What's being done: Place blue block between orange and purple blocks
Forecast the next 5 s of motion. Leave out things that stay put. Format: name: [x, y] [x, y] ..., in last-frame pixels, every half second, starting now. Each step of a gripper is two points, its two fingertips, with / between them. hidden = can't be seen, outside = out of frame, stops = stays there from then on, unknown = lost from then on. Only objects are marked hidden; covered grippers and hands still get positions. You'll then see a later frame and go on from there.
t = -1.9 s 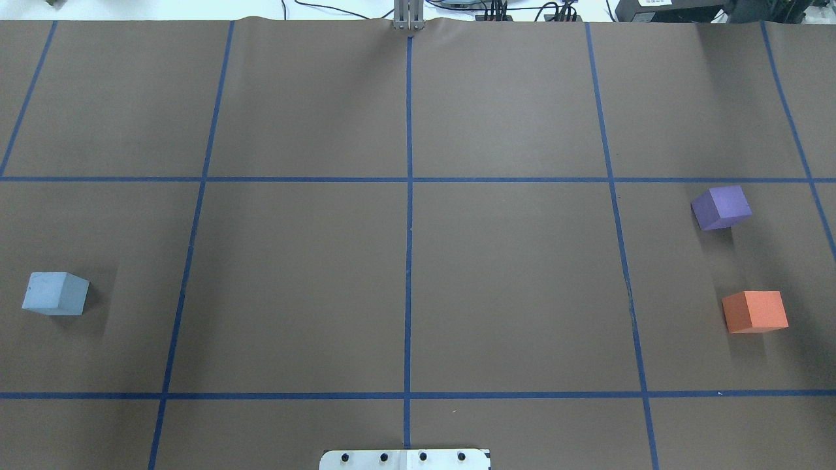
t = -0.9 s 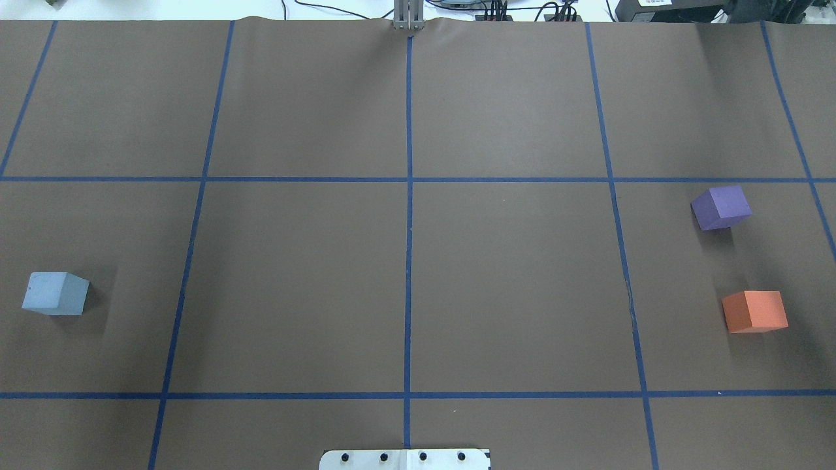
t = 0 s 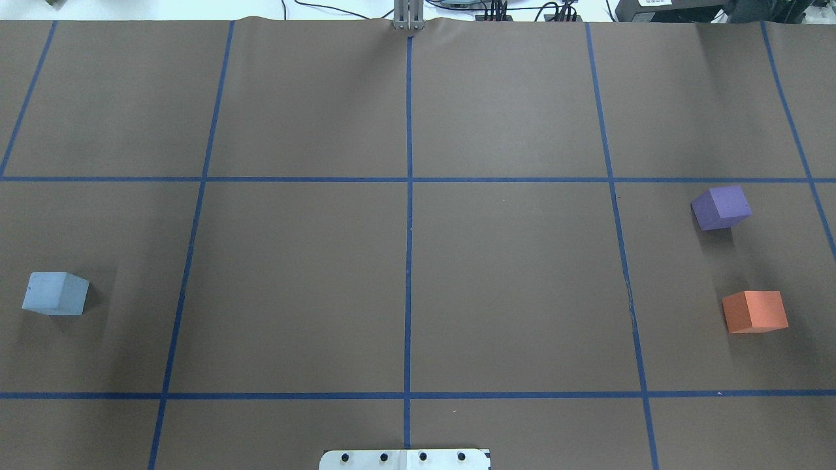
light blue block: [55, 294] [55, 294] [55, 294] [55, 294] [55, 294] [57, 293] [71, 291] [110, 277] [224, 249] [313, 247] [357, 253]
robot's left gripper: outside outside outside outside/[45, 251] [4, 285]/[56, 286] [14, 289]/[66, 291] [31, 297]/[71, 299] [89, 281]/[118, 283] [219, 247]/[250, 247] [352, 244]/[382, 244] [388, 261]/[423, 262]
robot's right gripper: outside [822, 169]/outside [805, 171]/outside stops

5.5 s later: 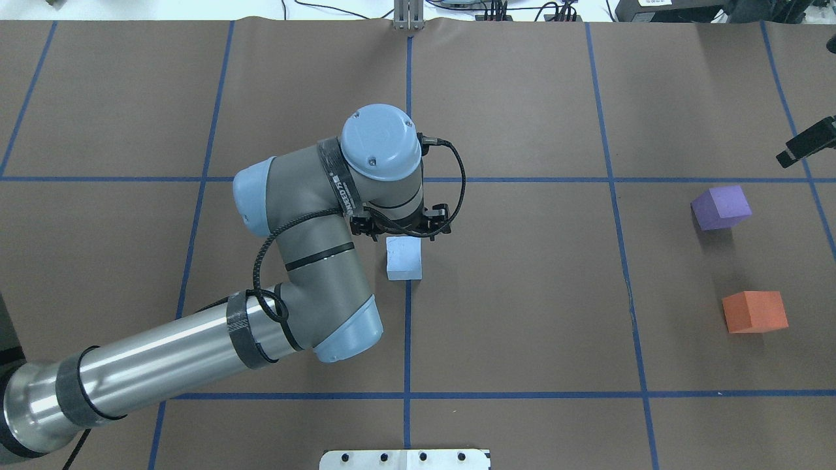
light blue block: [404, 259] [404, 259] [404, 259] [404, 259] [404, 259] [404, 259] [404, 258] [410, 251] [451, 237] [535, 215] [698, 220]
robot's left gripper: [377, 237]/[429, 238] [263, 191]/[318, 200] [65, 135]/[117, 157] outside outside outside outside outside outside stops
robot's right gripper: [779, 162]/[826, 144] [655, 158]/[705, 148] [505, 202]/[560, 195] [415, 230]/[471, 225] [377, 247]/[430, 241] [375, 257]/[425, 252] [385, 265]/[434, 261] [391, 266]/[425, 263] [423, 240]/[454, 238] [545, 216]/[577, 211] [683, 230]/[714, 225]

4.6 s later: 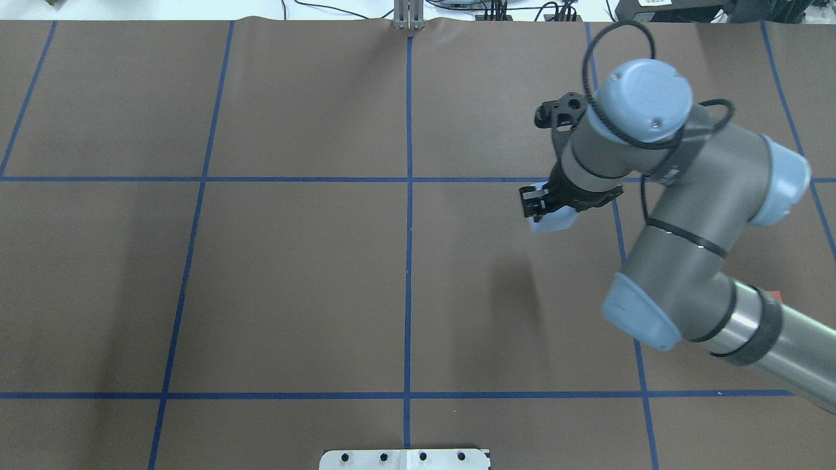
light blue block: [550, 211] [707, 225] [755, 254] [762, 256] [750, 260] stops
robot's right gripper: [571, 216]/[604, 211] [700, 236]/[731, 231] [745, 263]/[772, 259] [750, 263]/[779, 259] [730, 250]/[774, 244] [769, 240]/[815, 232] outside outside outside outside outside

